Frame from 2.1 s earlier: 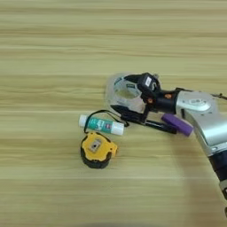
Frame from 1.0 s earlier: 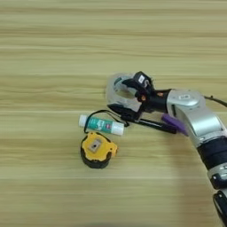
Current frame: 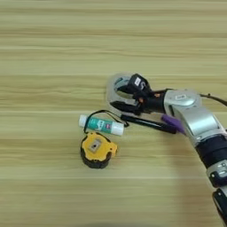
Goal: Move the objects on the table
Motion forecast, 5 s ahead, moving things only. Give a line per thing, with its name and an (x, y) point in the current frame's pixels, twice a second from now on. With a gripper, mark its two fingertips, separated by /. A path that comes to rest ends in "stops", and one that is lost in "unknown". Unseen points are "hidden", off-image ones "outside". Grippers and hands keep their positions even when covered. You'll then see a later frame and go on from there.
clear tape roll: (126, 94) (125, 93) (125, 93) (125, 89) (128, 81) (137, 86) (139, 108) (144, 141) (141, 146) (140, 131) (143, 121)
green and white glue stick: (101, 125) (101, 125) (101, 125) (101, 125) (101, 125) (101, 125) (101, 125) (100, 124) (97, 122) stops
black two-finger gripper: (117, 89)/(110, 103) (115, 90)/(109, 102) (114, 90)/(109, 101) (116, 86)/(110, 97) (120, 79)/(114, 91) (128, 87)/(123, 101) (130, 112)/(129, 129) (138, 147)/(140, 165) (144, 152)/(144, 170) (145, 136)/(142, 154) (148, 127)/(145, 145)

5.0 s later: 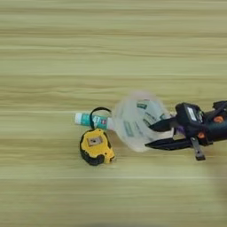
clear tape roll: (143, 121) (150, 143) (147, 148) (146, 148) stops
black two-finger gripper: (148, 127)/(145, 145) (154, 149)/(154, 168) (150, 156)/(152, 174) (143, 143)/(146, 167) (135, 128)/(139, 159) (136, 107)/(137, 146) (143, 92)/(138, 130) (152, 71)/(139, 103) (167, 68)/(151, 94) (179, 74)/(163, 99) (183, 87)/(167, 113)

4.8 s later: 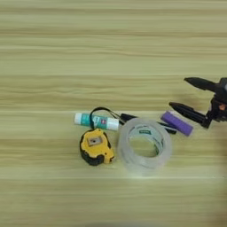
purple rectangular block: (177, 124) (177, 124) (177, 124) (177, 123) (177, 123) (177, 121) (176, 116) (175, 111) (178, 119) (182, 128) (185, 135)
black two-finger gripper: (184, 79)/(169, 103) (180, 100)/(165, 128) (182, 109)/(171, 135) (183, 112)/(174, 133) (185, 116)/(177, 131) (185, 117)/(179, 128) (185, 114)/(180, 124) (185, 111)/(180, 120) (189, 119)/(184, 129) (192, 127)/(188, 138) (195, 134)/(191, 146)

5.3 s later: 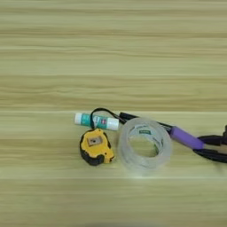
purple rectangular block: (187, 139) (186, 138) (184, 138) (183, 137) (182, 138) (182, 138) (182, 138) (182, 138) (185, 137) (188, 137) (188, 137)
black marker pen: (147, 123) (147, 122) (146, 122) (146, 121) (146, 121) (146, 121) (146, 121) (146, 121) (146, 121) (146, 121) (146, 118)
black two-finger gripper: (196, 138)/(193, 150) (194, 137)/(192, 149) (192, 136)/(191, 147) (188, 132)/(187, 147) (183, 120)/(180, 144) (182, 93)/(174, 125) (177, 83)/(164, 112) (172, 95)/(160, 123) (166, 102)/(157, 128) (160, 106)/(153, 129) (156, 112)/(152, 125)

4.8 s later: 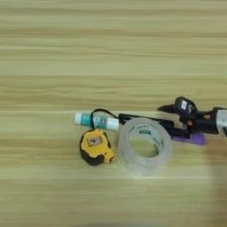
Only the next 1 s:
black marker pen: (146, 121) (147, 115) (144, 101)
black two-finger gripper: (157, 109)/(152, 128) (154, 115)/(152, 121) (151, 103)/(150, 109)

